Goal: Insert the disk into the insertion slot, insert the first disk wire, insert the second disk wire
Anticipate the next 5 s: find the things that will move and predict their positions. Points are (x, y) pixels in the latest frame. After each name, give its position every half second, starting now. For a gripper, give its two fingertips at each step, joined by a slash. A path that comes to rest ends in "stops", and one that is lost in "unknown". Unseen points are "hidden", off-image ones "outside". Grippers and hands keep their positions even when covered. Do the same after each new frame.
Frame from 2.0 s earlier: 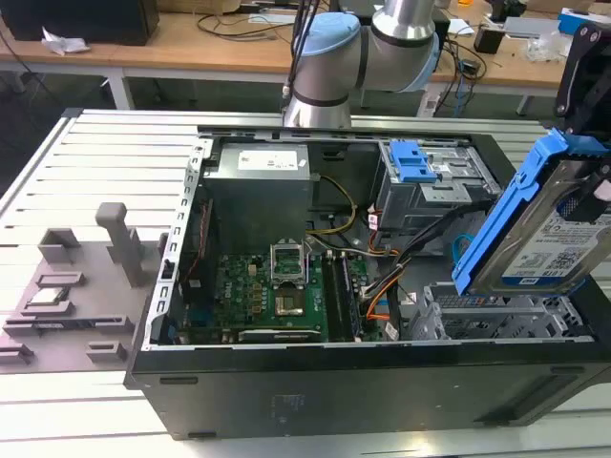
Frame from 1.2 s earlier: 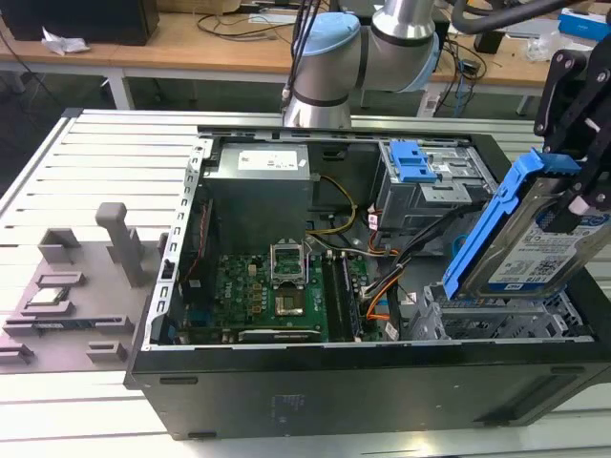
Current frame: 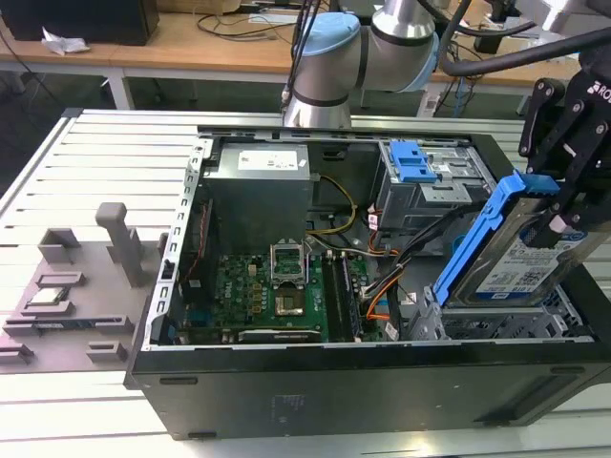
hard disk in blue caddy: (520, 247) (515, 255) (510, 262) (505, 270) (499, 278) (490, 294) (480, 310) (476, 317) stops
black robot gripper: (535, 240)/(531, 222) (528, 249)/(524, 231) (521, 258)/(518, 239) (515, 266)/(511, 248) (508, 275)/(505, 257) (506, 273)/(502, 254) (505, 272)/(499, 251) (503, 270)/(497, 252) (503, 269)/(496, 254) (505, 269)/(498, 254) (512, 268)/(506, 253)

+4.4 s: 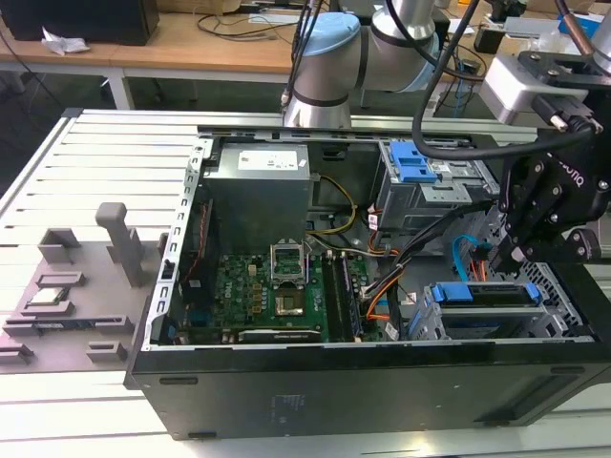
black robot gripper: (503, 269)/(496, 254) (511, 268)/(504, 253) (515, 266)/(508, 251) (513, 260)/(507, 245) (511, 254)/(505, 239) (506, 252)/(500, 238) (498, 256)/(493, 241) (497, 255)/(493, 246) (495, 254)/(494, 248) (498, 258)/(496, 252) (503, 269)/(501, 263)

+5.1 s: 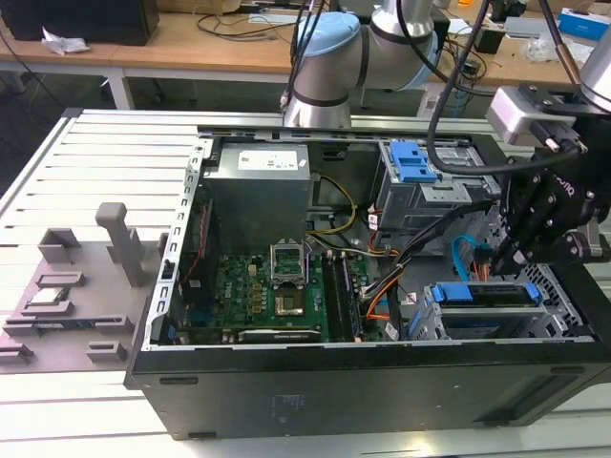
red and black disk power cable: (487, 268) (490, 271) (492, 273) (494, 274) (495, 274) (495, 275) (496, 275) stops
black robot gripper: (504, 271)/(502, 265) (506, 278)/(504, 272) (507, 282)/(506, 277) (509, 286)/(507, 280) (510, 287)/(508, 282) (511, 288)/(509, 282) (512, 289)/(510, 283) (516, 287)/(514, 281) (527, 268)/(524, 262) (534, 252)/(531, 245) (534, 252)/(531, 245)

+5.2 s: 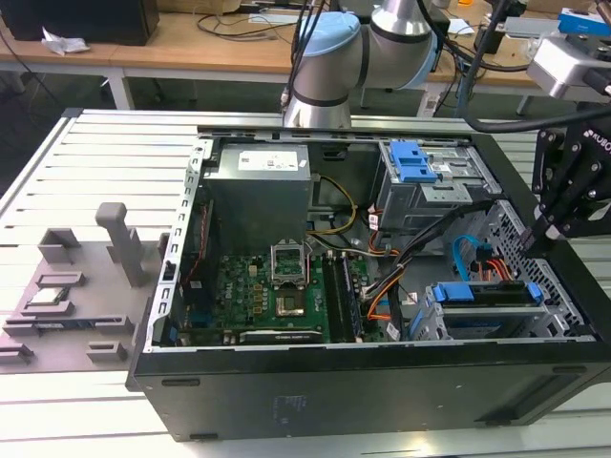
black robot gripper: (534, 252)/(531, 245) (529, 253)/(525, 244) (524, 253)/(519, 243) (519, 254)/(513, 242) (514, 255)/(507, 241) (490, 259)/(484, 246) (479, 259)/(475, 249) (478, 257)/(476, 251) (479, 259)/(477, 253) (481, 269)/(479, 263) (481, 273)/(479, 267)

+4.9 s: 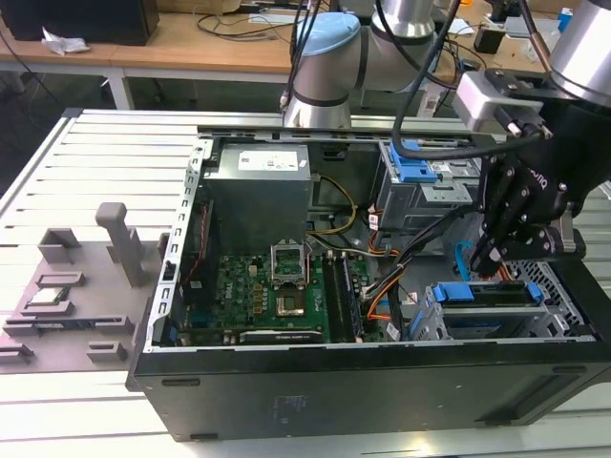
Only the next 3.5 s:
black robot gripper: (481, 272)/(479, 266) (481, 275)/(479, 269) (484, 280)/(482, 274) (488, 285)/(486, 280) (490, 286)/(487, 279) (491, 287)/(488, 278) stops

